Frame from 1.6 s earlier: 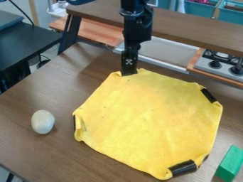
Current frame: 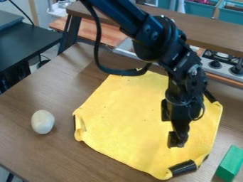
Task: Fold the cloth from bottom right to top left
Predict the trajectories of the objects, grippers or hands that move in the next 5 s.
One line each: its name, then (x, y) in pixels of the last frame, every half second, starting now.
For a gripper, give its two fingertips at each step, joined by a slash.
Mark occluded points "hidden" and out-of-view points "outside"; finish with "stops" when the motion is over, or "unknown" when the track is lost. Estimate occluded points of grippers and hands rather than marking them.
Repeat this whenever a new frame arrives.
yellow cloth with black taped corners: (149, 121) (149, 121) (149, 121) (149, 121) (149, 121) (149, 120) (147, 116) (145, 110) (145, 106) (148, 100) (148, 94)
black robot gripper: (180, 146)/(172, 147) (191, 161)/(181, 160) (195, 172)/(185, 170) (197, 178)/(186, 173) (199, 181)/(186, 174) (195, 175)/(188, 168) (189, 145)/(183, 141) (176, 109)/(169, 109) (167, 86)/(161, 87) (162, 73)/(157, 73) (156, 64)/(152, 65)

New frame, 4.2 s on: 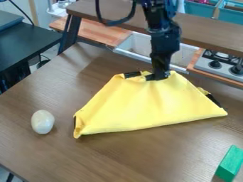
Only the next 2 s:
yellow cloth with black taped corners: (146, 103) (148, 97) (148, 91) (141, 89) (134, 87)
black robot gripper: (164, 78)/(159, 79) (161, 69)/(156, 69) (152, 62)/(148, 62) (142, 61)/(138, 61) (131, 60)/(128, 59)

